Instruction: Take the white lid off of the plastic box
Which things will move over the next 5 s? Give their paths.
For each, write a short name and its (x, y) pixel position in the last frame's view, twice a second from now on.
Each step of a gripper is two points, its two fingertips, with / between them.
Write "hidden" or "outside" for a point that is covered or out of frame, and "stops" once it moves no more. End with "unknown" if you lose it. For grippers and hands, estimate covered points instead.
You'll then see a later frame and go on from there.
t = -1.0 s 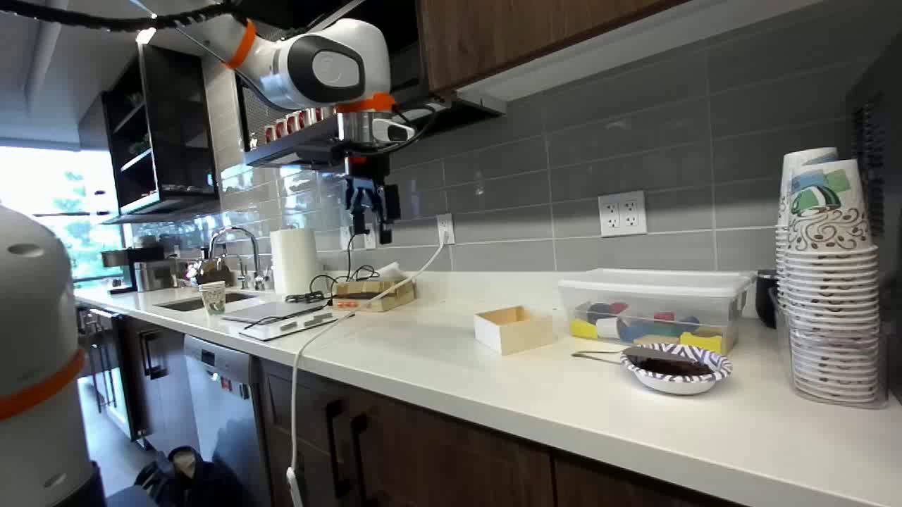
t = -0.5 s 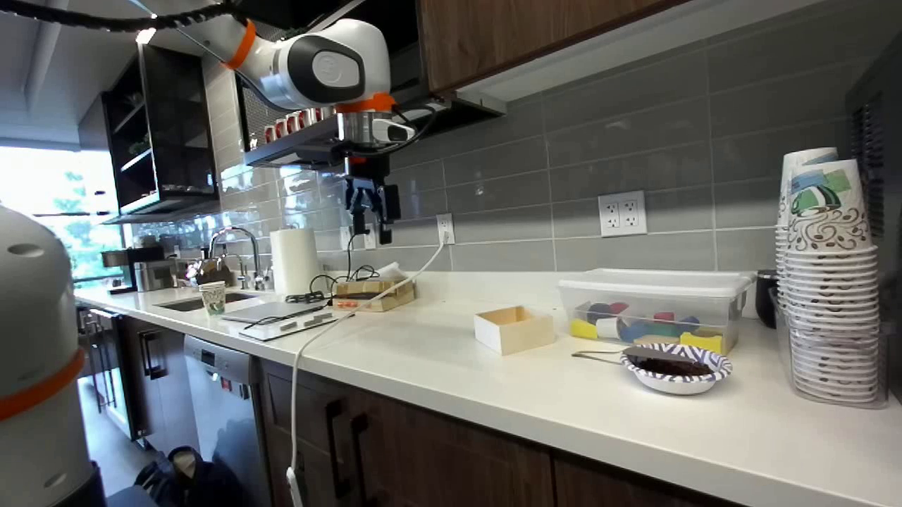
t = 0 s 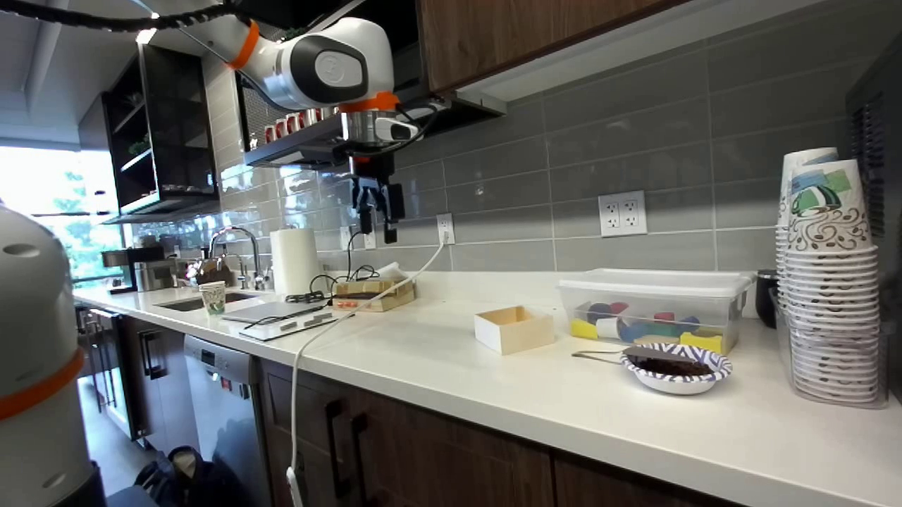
gripper: (391, 242)/(367, 233) (437, 230)/(422, 216) (496, 219)/(489, 198) (550, 220)/(551, 195) (577, 243)/(586, 216) (597, 260)/(611, 232) (603, 273)/(618, 246) (610, 283)/(627, 255) (615, 292)/(632, 264) (619, 284)/(634, 257) (625, 290)/(639, 262)

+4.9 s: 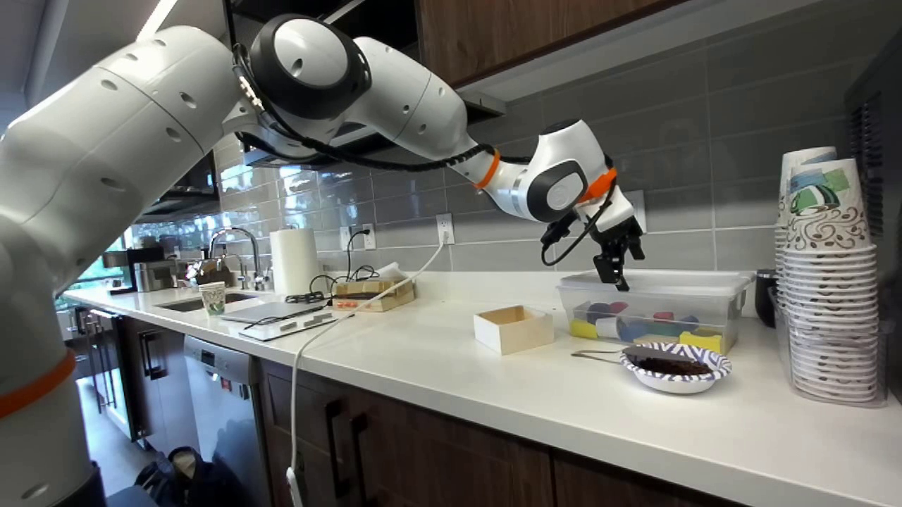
white plastic lid: (655, 280) (655, 280) (655, 280) (658, 267) (656, 254) (622, 235) (552, 245) (494, 260) (478, 269) (493, 292) (495, 298)
gripper: (625, 289)/(638, 260) (627, 295)/(640, 266) (631, 295)/(640, 273) (638, 281)/(640, 272) (627, 253)/(628, 248) (595, 232)/(595, 227) (541, 239)/(542, 235) (483, 253)/(483, 249) (467, 262)/(467, 257) (484, 285)/(484, 281) (492, 295)/(492, 291)

